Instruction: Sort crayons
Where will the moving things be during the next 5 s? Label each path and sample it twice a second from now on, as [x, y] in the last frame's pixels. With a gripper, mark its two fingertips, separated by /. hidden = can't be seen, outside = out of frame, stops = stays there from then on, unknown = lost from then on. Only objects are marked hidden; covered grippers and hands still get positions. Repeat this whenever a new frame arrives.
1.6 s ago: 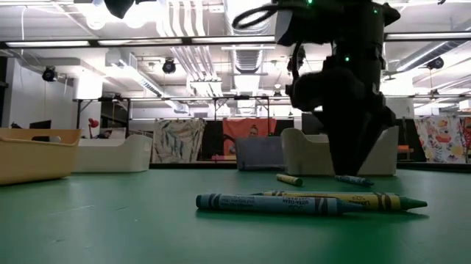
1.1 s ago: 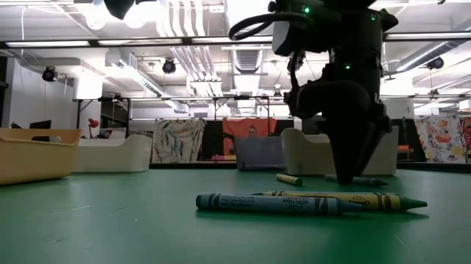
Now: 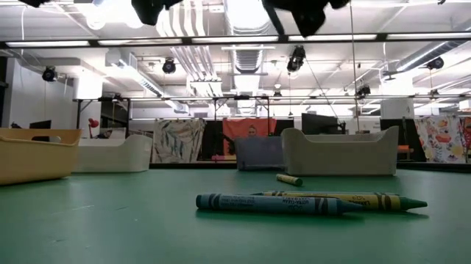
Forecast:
blue crayon: hidden hidden [263, 2] [251, 5] [203, 25] [172, 71] [141, 117] hidden hidden hidden hidden
robot's left gripper: outside outside outside outside [211, 9]/[211, 9] [153, 105]/[153, 105] [136, 126]/[136, 127] [135, 125]/[136, 128] [158, 89]/[161, 91] [180, 46]/[184, 45] [186, 36]/[190, 35]
robot's right gripper: [267, 10]/[267, 10] outside outside outside outside [254, 13]/[256, 20] [254, 18]/[256, 25] [255, 20]/[258, 28] [263, 33]/[266, 41] [264, 22]/[266, 35] [265, 49]/[269, 59]

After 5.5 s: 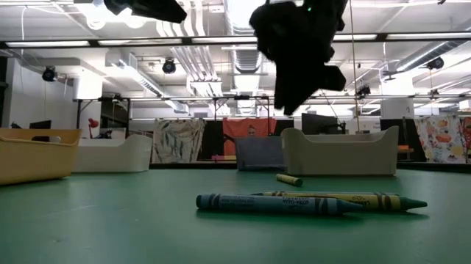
green crayon with yellow wrapper: [289, 180] [289, 180] [289, 180] [289, 180] [280, 175] [267, 134] [272, 83] [299, 85] [325, 105] [337, 110] [335, 127]
robot's left gripper: [179, 18]/[183, 16] outside outside [185, 8]/[188, 10] [198, 3]/[200, 3] outside outside outside outside stops
robot's right gripper: [279, 105]/[285, 110] [287, 138]/[297, 141] [288, 164]/[302, 164] [281, 187]/[295, 186] [283, 188]/[285, 188] [266, 139]/[266, 139] [274, 72]/[274, 72] [302, 85]/[302, 85] [330, 110]/[329, 110] [339, 105]/[339, 105] [336, 129]/[336, 129]

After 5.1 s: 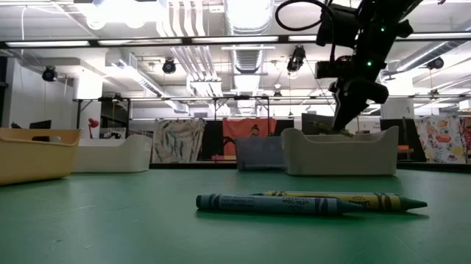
blue crayon: [278, 204] [278, 204] [278, 204] [278, 204] [278, 204] [278, 204] [278, 204] [280, 204] [257, 183] [190, 99] [137, 68]
blue crayon: [322, 199] [322, 199] [322, 199] [322, 199] [322, 199] [322, 199] [322, 199] [324, 199] [316, 195] [301, 190] [301, 190]
green crayon with yellow wrapper: [344, 201] [344, 201] [344, 201] [344, 201] [344, 201] [344, 201] [344, 201] [345, 201] [331, 198] [306, 191] [306, 191]
robot's left gripper: outside outside outside outside outside [255, 50]/[264, 37] [242, 146]/[250, 153] [229, 194]/[235, 209] [225, 201]/[225, 206] [167, 85]/[166, 85] [121, 60]/[121, 60]
robot's right gripper: [335, 131]/[335, 131] [330, 129]/[329, 129] [317, 105]/[318, 106] [308, 36]/[305, 42] [349, 15]/[341, 22] [410, 52]/[396, 58] [420, 90]/[405, 93] [418, 85]/[404, 89] [419, 85]/[403, 89] [414, 70]/[400, 74] [345, 69]/[339, 71]

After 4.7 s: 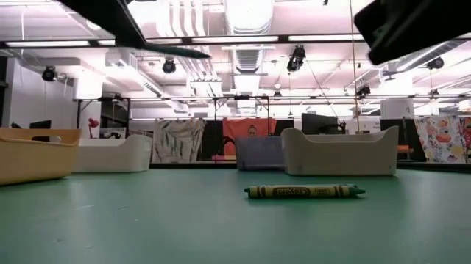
blue crayon: [162, 49] [121, 81] [97, 113] [83, 137] [80, 144] hidden hidden hidden hidden hidden hidden
blue crayon: [301, 190] [301, 190] [301, 190] [301, 190] [301, 190] [301, 190] [301, 190] [301, 190] [301, 190] [297, 189] [288, 158]
green crayon with yellow wrapper: [306, 191] [306, 191] [306, 191] [306, 191] [306, 191] [306, 191] [306, 191] [306, 191] [316, 194] [322, 195] [322, 195]
robot's left gripper: [142, 46]/[142, 46] [108, 73]/[108, 73] [85, 108]/[85, 108] [80, 127]/[80, 128] [83, 129]/[83, 132] [110, 105]/[113, 107] [170, 39]/[173, 36] [197, 30]/[200, 26] [203, 31]/[206, 27] stops
robot's right gripper: [391, 56]/[380, 60] [321, 71]/[317, 71] [300, 70]/[297, 70] [301, 72]/[299, 72] [301, 72]/[299, 73] [307, 69]/[305, 71] [299, 78]/[295, 81] [336, 157]/[330, 158] [335, 180]/[329, 178] [329, 193]/[317, 187] [311, 190]/[310, 189]

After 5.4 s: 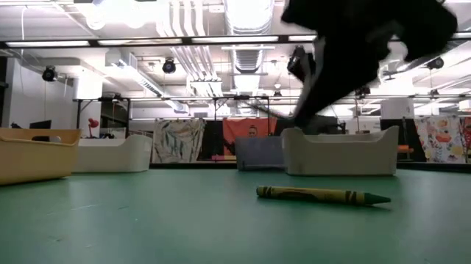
blue crayon: [280, 117] hidden hidden hidden hidden hidden [155, 100] [134, 122] [112, 144] hidden hidden
robot's left gripper: outside outside outside outside outside outside [169, 85]/[170, 85] [139, 126]/[139, 126] [115, 151]/[115, 151] [117, 154]/[116, 154] [118, 142]/[118, 143]
robot's right gripper: [297, 132]/[297, 132] [265, 4]/[265, 4] outside outside outside outside outside outside/[256, 8] [255, 2]/[256, 11] [255, 5]/[257, 13] [259, 15]/[261, 26]

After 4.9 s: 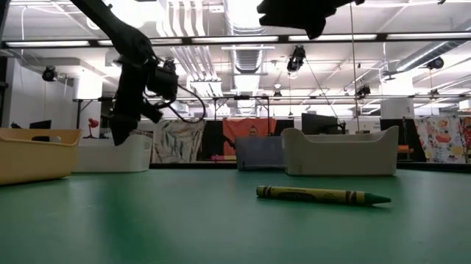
green crayon with yellow wrapper: [322, 195] [322, 195] [322, 195] [322, 195] [318, 196] [286, 164] [262, 118] [271, 83] [298, 79] [315, 101] [319, 120]
robot's left gripper: [118, 148]/[118, 150] [145, 97]/[147, 97] [163, 9]/[165, 6] [160, 2]/outside [169, 1]/outside outside outside outside outside outside [188, 15]/[188, 15]
robot's right gripper: [257, 10]/[259, 20] [263, 44]/[265, 56] [268, 96]/[271, 104] [333, 185]/[334, 183] [336, 211]/[336, 207] [300, 175]/[300, 175] [277, 125]/[277, 125] [275, 80]/[274, 80] [303, 80]/[302, 80] [333, 101]/[332, 101] [323, 126]/[323, 126]

